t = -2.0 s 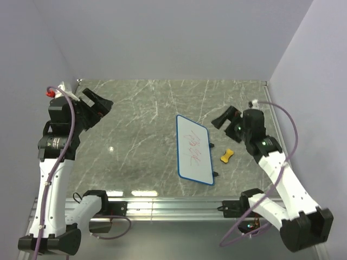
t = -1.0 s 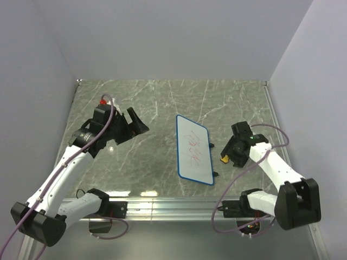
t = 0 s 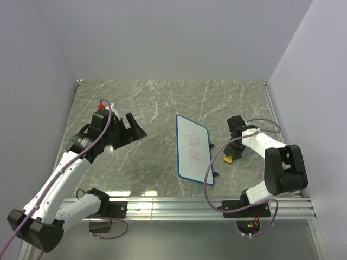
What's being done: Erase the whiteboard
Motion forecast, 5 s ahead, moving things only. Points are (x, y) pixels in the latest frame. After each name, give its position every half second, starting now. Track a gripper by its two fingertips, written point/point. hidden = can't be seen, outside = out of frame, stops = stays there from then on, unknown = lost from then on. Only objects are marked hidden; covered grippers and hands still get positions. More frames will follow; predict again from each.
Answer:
yellow bone-shaped eraser: (230, 156) (231, 154) (232, 153) (224, 153) (205, 132) (197, 128) (195, 124) (193, 126) (203, 130) (211, 139) (205, 130)
robot's left gripper: (129, 141)/(145, 133) (144, 140)/(161, 136) (169, 141)/(181, 140) (181, 141)/(183, 141) (183, 141)/(185, 140) (186, 139)/(188, 138) stops
robot's right gripper: (229, 156)/(233, 158) (229, 153)/(234, 156) (230, 151)/(234, 155) (221, 151)/(225, 154) (203, 126)/(206, 129) (196, 126)/(199, 129) (193, 122)/(196, 125) (190, 125)/(193, 127) (201, 130)/(203, 133) (209, 139)/(212, 142) (204, 132)/(207, 135)

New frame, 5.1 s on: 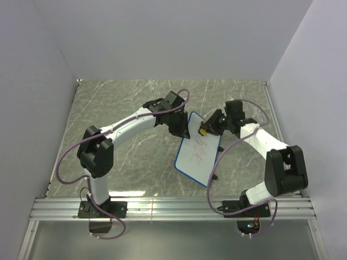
yellow bone-shaped eraser: (203, 128) (204, 130) (203, 138) (195, 135) (199, 139) (207, 146) (201, 145) (199, 138) (204, 147) (202, 139) (203, 140)
robot's right gripper: (201, 127)/(204, 130) (202, 129)/(205, 132) (207, 141)/(210, 144) (191, 133)/(194, 135) (197, 140)/(200, 141) (205, 146)/(208, 147) (197, 141)/(200, 143) (197, 139)/(201, 141) (202, 149)/(206, 151) (199, 138)/(203, 140) (200, 141)/(204, 142)

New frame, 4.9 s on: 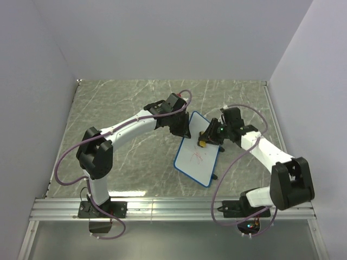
yellow bone-shaped eraser: (202, 140) (207, 147) (206, 152) (192, 149) (182, 147) (186, 149) (192, 148) (193, 150) (193, 170) (200, 183) (200, 173)
robot's left gripper: (188, 137)/(190, 137) (188, 137)/(190, 137) (189, 137)/(191, 137) (188, 137)/(190, 137) (188, 137)/(190, 137) (188, 137)/(190, 137) (186, 137)/(189, 137) (185, 137)/(188, 137) (189, 133)/(192, 134) (195, 132)/(198, 132) (195, 132)/(197, 132)
robot's right gripper: (200, 140)/(203, 141) (204, 149)/(207, 150) (203, 152)/(207, 154) (188, 145)/(192, 146) (174, 148)/(178, 149) (180, 148)/(184, 149) (190, 148)/(194, 150) (190, 149)/(194, 150) (189, 177)/(193, 177) (195, 186)/(200, 187) (198, 168)/(202, 169)

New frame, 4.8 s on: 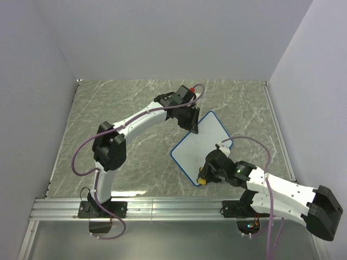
yellow bone-shaped eraser: (202, 177) (196, 167) (184, 148) (186, 140) (196, 147) (197, 153) (197, 164) (211, 153) (234, 164) stops
robot's left gripper: (195, 132)/(197, 133) (193, 129)/(196, 130) (193, 129)/(195, 129) (192, 130)/(195, 130) (191, 130)/(193, 130) (191, 130)/(193, 130) (190, 130)/(193, 130) (192, 132)/(194, 132) (183, 134)/(197, 137) (172, 116)/(189, 117) (127, 122)/(146, 119)
robot's right gripper: (200, 174)/(204, 176) (194, 165)/(198, 166) (176, 142)/(181, 143) (184, 139)/(188, 140) (194, 146)/(198, 148) (195, 152)/(199, 154) (194, 163)/(198, 165) (209, 150)/(221, 158) (219, 147)/(235, 159) (213, 135)/(229, 145) (207, 128)/(223, 136)

